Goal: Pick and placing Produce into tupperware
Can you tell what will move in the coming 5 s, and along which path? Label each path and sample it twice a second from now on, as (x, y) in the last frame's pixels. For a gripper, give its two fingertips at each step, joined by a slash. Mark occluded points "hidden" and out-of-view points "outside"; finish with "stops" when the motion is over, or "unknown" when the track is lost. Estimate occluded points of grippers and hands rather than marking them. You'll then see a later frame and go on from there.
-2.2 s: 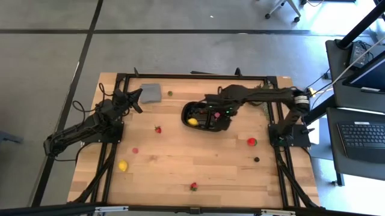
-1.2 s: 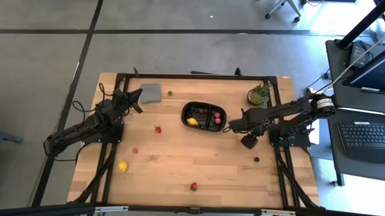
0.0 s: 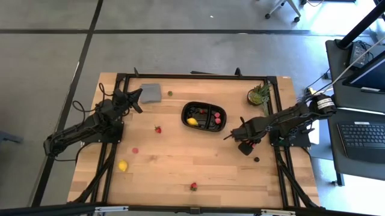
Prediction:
large red strawberry: (252, 143) hidden (213, 123) (198, 111) (197, 115) (197, 114) hidden hidden hidden (201, 114) (201, 114)
robot's right gripper: (249, 148)/(257, 139) (247, 145)/(251, 141) (204, 123)/(208, 118) (194, 117)/(198, 113) (195, 120)/(199, 116) (193, 120)/(198, 115) (193, 121)/(198, 114) (212, 128)/(218, 121) (242, 148)/(248, 139) (256, 161)/(262, 152) (255, 164)/(260, 156)

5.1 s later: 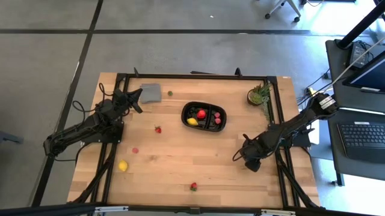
robot's right gripper: (255, 164)/(260, 156) (257, 161)/(259, 157) (247, 160)/(249, 156) (214, 130)/(216, 127) (199, 110)/(201, 107) (198, 118)/(200, 115) (191, 115)/(195, 109) (183, 138)/(184, 126) (187, 170)/(181, 155) (186, 177)/(182, 163) (191, 195)/(185, 181)

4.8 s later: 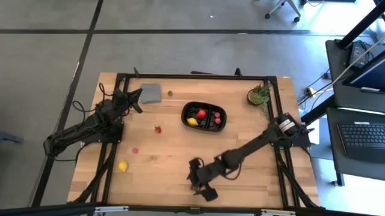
small leafy strawberry: (194, 187) hidden hidden hidden hidden hidden hidden hidden hidden hidden (199, 119)
robot's right gripper: (193, 194)/(187, 179) (190, 195)/(185, 182) (194, 193)/(189, 180) (193, 193)/(189, 180) (193, 188)/(190, 182) (191, 183)/(189, 178) (179, 141)/(180, 135) (189, 121)/(191, 116) (190, 118)/(193, 114) (190, 121)/(195, 114) (205, 101)/(211, 92)

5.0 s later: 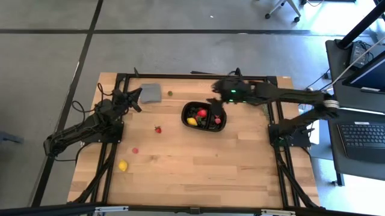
robot's left gripper: (141, 88)/(141, 88) (140, 87)/(141, 88) (142, 89)/(145, 91) (154, 88)/(158, 91) (171, 82)/(174, 87) (170, 90)/(174, 93) (169, 90)/(173, 94) (170, 91)/(174, 95) stops
robot's right gripper: (205, 101)/(211, 92) (228, 98)/(234, 92) (230, 98)/(236, 90) stops

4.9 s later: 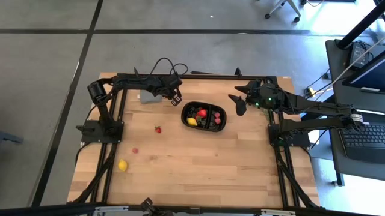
robot's left gripper: (172, 93)/(173, 93) (173, 94)/(173, 94) (187, 94)/(187, 94) (191, 111)/(191, 111) (192, 110)/(193, 111) (192, 109)/(194, 114) (176, 119)/(181, 125) (165, 126)/(166, 135) (160, 129)/(156, 137) (159, 127)/(156, 134) (156, 128)/(152, 135)
robot's right gripper: (229, 95)/(234, 88) (229, 95)/(234, 88) (228, 95)/(234, 87) (228, 95)/(234, 87) (228, 94)/(234, 87) (229, 95)/(234, 87) (229, 96)/(235, 88) (229, 96)/(235, 88) (227, 96)/(233, 88) (222, 99)/(228, 92) (221, 100)/(227, 92)

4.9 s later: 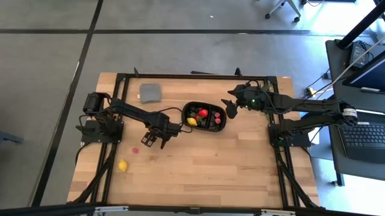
robot's left gripper: (158, 128)/(153, 135) (156, 129)/(152, 135) (154, 131)/(151, 135) (183, 118)/(182, 123) (198, 113)/(198, 119) (197, 112)/(198, 118) (196, 108)/(198, 118) (157, 117)/(161, 128) (136, 138)/(143, 148) (133, 146)/(140, 155) (132, 149)/(139, 156)

